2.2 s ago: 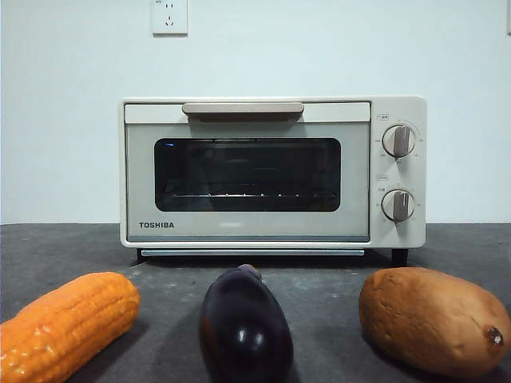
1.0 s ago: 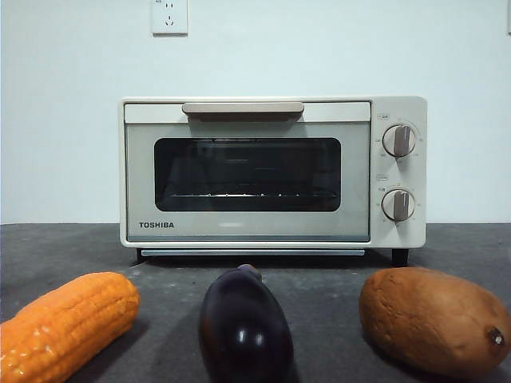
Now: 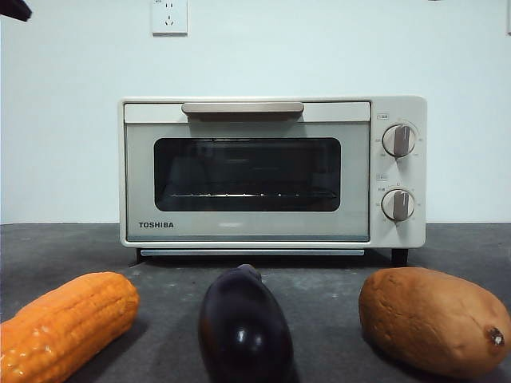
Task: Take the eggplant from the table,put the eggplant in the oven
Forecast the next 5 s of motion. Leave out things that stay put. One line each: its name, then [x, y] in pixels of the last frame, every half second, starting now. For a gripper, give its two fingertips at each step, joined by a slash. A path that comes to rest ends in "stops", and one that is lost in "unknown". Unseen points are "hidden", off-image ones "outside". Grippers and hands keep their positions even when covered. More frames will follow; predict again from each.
purple eggplant: [245, 326] [245, 326] [245, 326] [306, 276] hidden hidden hidden hidden hidden [358, 78] [279, 167]
oven door with glass window: [248, 172] [248, 172] [248, 172] [248, 172] [248, 172] [247, 172] [245, 184] [241, 258] stops
left gripper: [26, 21]/[31, 14] [42, 26]/[48, 18] [43, 26]/[49, 18] [45, 26]/[51, 19] [151, 54]/[156, 48] [211, 86]/[216, 81] [246, 120]/[252, 116] [232, 132]/[241, 128] [131, 121]/[138, 115] [67, 146]/[74, 139] [48, 160]/[54, 152]
right gripper: outside [270, 98]/[347, 153] [193, 286]/[287, 296] [221, 279]/[287, 263] outside outside outside outside outside outside [251, 183]/[266, 152]

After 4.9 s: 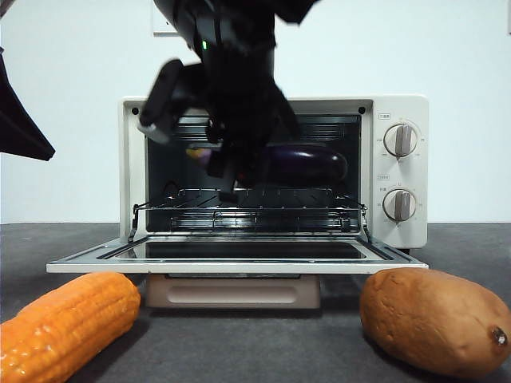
purple eggplant: [278, 165] [289, 182] [289, 183] [289, 183] [289, 183] [289, 181] [290, 177] [283, 175] stops
oven door with glass window: [241, 255] [241, 255] [241, 255] [241, 255] [241, 255] [242, 248] [243, 237] [247, 184] [249, 172] stops
left gripper: [48, 160]/[54, 152] [48, 161]/[54, 153] [38, 171]/[44, 163] [32, 252]/[39, 244] [45, 297]/[53, 288] [62, 288]/[71, 278] [80, 264]/[86, 255] [122, 157]/[127, 151] [104, 79]/[109, 72] outside outside
right gripper: [250, 181]/[265, 150] [258, 195]/[271, 166] [241, 191]/[263, 156] [243, 100]/[266, 59] outside outside outside outside [482, 46]/[473, 38] [479, 81]/[472, 73] [474, 140]/[470, 132]

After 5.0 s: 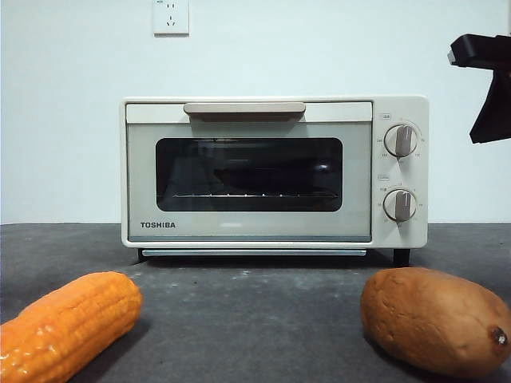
right gripper: [473, 143]/[470, 134] [473, 139]/[469, 130] [473, 139]/[469, 130] [473, 139]/[469, 130] [473, 139]/[469, 130] [480, 134]/[476, 126] [498, 121]/[495, 113] outside outside outside outside

